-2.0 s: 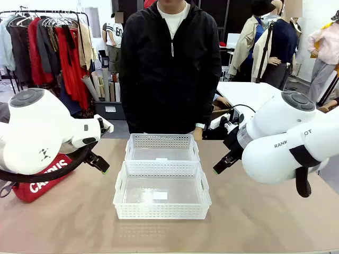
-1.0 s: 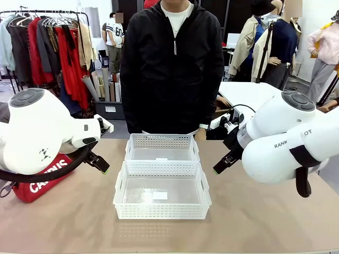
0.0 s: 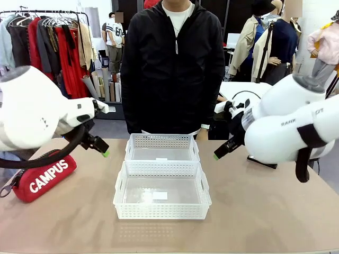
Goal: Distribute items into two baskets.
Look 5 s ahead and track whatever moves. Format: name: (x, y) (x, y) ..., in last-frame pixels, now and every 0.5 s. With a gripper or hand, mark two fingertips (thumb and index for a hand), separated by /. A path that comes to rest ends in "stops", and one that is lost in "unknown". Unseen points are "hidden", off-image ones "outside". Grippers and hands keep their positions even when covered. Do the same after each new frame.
hand on the left: outside outside outside outside (153, 132)/(149, 138) (135, 107)/(126, 110) (92, 113)/(71, 114) (90, 129)/(69, 136) (89, 130)/(68, 137) (90, 131)/(69, 138) (94, 133)/(73, 140)
hand on the right: (198, 144)/(200, 151) (201, 143)/(204, 150) (203, 142)/(206, 149) (203, 142)/(206, 149) (204, 143)/(207, 150) (204, 143)/(207, 150) (198, 141)/(201, 148) (195, 141)/(200, 148) (195, 142)/(199, 148) (201, 140)/(205, 147) (201, 143)/(205, 150)
robot's left gripper: (107, 154)/(89, 147) (90, 132)/(75, 132) (66, 111)/(56, 117) (35, 100)/(28, 110) (24, 103)/(18, 112) (18, 107)/(13, 115) (16, 105)/(11, 114) (16, 106)/(11, 114) (16, 106)/(11, 114) (20, 112)/(15, 120) (35, 127)/(25, 131)
robot's right gripper: (232, 147)/(216, 156) (239, 128)/(224, 131) (265, 115)/(255, 112) (304, 108)/(297, 101) (331, 119)/(326, 111) (337, 131)/(334, 125) (338, 132)/(336, 126) stops

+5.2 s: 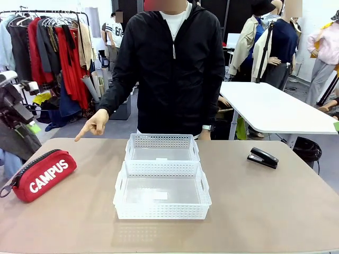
red CAMPUS pencil case: (44, 176) (44, 176) (44, 176) (44, 176) (44, 176) (44, 175) (43, 175) (42, 174) (43, 174) (45, 149) (46, 124)
hand on the left: (95, 133)/(75, 141) (94, 133)/(74, 140) (94, 133)/(74, 140) (94, 133)/(74, 140) (95, 133)/(75, 140) (95, 133)/(75, 140) (95, 131)/(75, 138) (104, 130)/(87, 135) (142, 132)/(138, 135) outside outside
robot's left gripper: (38, 133)/(27, 136) (38, 147)/(30, 146) (42, 152)/(34, 149) (50, 167)/(41, 161) (52, 177)/(42, 171) (51, 177)/(44, 173) (48, 176)/(47, 175) (48, 175)/(47, 175) (49, 174)/(48, 174) (48, 155)/(48, 154) (51, 127)/(50, 126)

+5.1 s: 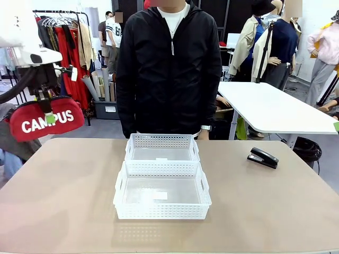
red CAMPUS pencil case: (47, 119) (43, 119) (43, 119) (43, 119) (43, 119) (43, 119) (43, 119) (43, 119) (52, 121) (61, 122) (72, 118)
hand on the left: outside outside (150, 133)/(147, 139) (166, 110)/(157, 117) (176, 97)/(162, 110) (175, 101)/(159, 116) (173, 104)/(157, 119) (172, 106)/(155, 122) (172, 107)/(156, 123) (173, 108)/(157, 124) (174, 109)/(158, 125)
robot's left gripper: (52, 124)/(52, 123) (50, 123)/(50, 122) (50, 123)/(50, 122) (50, 122)/(50, 122) (50, 122)/(50, 122) (50, 122)/(50, 122) (50, 122)/(50, 122) (50, 123)/(50, 122) (55, 126)/(55, 126) (66, 127)/(66, 127) (77, 121)/(77, 120)

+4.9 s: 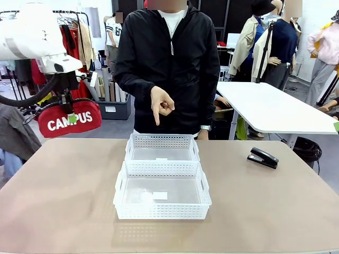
red CAMPUS pencil case: (69, 118) (83, 116) (93, 116) (104, 120) (81, 125) (57, 130) (50, 133) stops
hand on the left: (174, 109)/(158, 125) (174, 109)/(159, 124) (176, 109)/(163, 124) (175, 103)/(168, 110) (170, 85)/(157, 79) (165, 66)/(147, 48) (162, 57)/(140, 32) (162, 57)/(141, 33) (164, 70)/(144, 48) (171, 112)/(156, 116) (172, 133)/(160, 153)
robot's left gripper: (74, 122)/(74, 121) (88, 120)/(88, 119) (98, 120)/(98, 120) (108, 124)/(108, 123) (113, 130)/(113, 129) (55, 131)/(56, 130) (59, 137)/(59, 137) stops

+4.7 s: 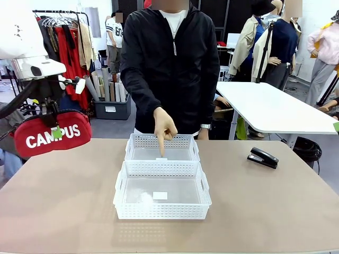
red CAMPUS pencil case: (52, 133) (52, 133) (59, 143) (70, 151) (87, 153) (107, 151) (124, 150) (142, 157) (154, 164) (156, 171) (158, 179)
hand on the left: (174, 135)/(163, 156) (170, 132)/(159, 152) (168, 132)/(156, 151) (169, 132)/(158, 152) (174, 133)/(162, 153) (175, 134)/(163, 154) stops
robot's left gripper: (60, 137)/(60, 136) (60, 137)/(60, 136) (64, 145)/(65, 145) (76, 159)/(77, 158) (93, 158)/(94, 157) (112, 155)/(113, 154) (129, 155)/(129, 154) (146, 161)/(146, 160) (158, 168)/(158, 167) (161, 175)/(161, 173) (163, 183)/(163, 181)

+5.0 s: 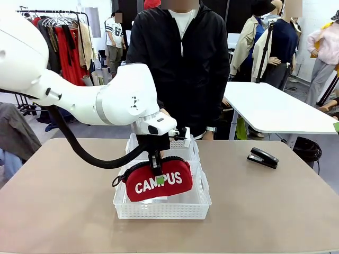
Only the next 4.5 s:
red CAMPUS pencil case: (158, 179) (159, 185) (160, 191) (160, 194) stops
hand on the left: (174, 136)/(162, 157) (175, 131)/(166, 147) (175, 125)/(170, 137) (165, 123)/(160, 132) outside outside outside outside outside outside
robot's left gripper: (163, 183)/(163, 181) (164, 194)/(164, 192) (165, 199)/(165, 197) (163, 199)/(163, 191) (160, 182)/(160, 169) (158, 178)/(158, 164) (159, 178)/(158, 165) (159, 178)/(158, 165) (159, 178)/(158, 165) (158, 175)/(157, 162)

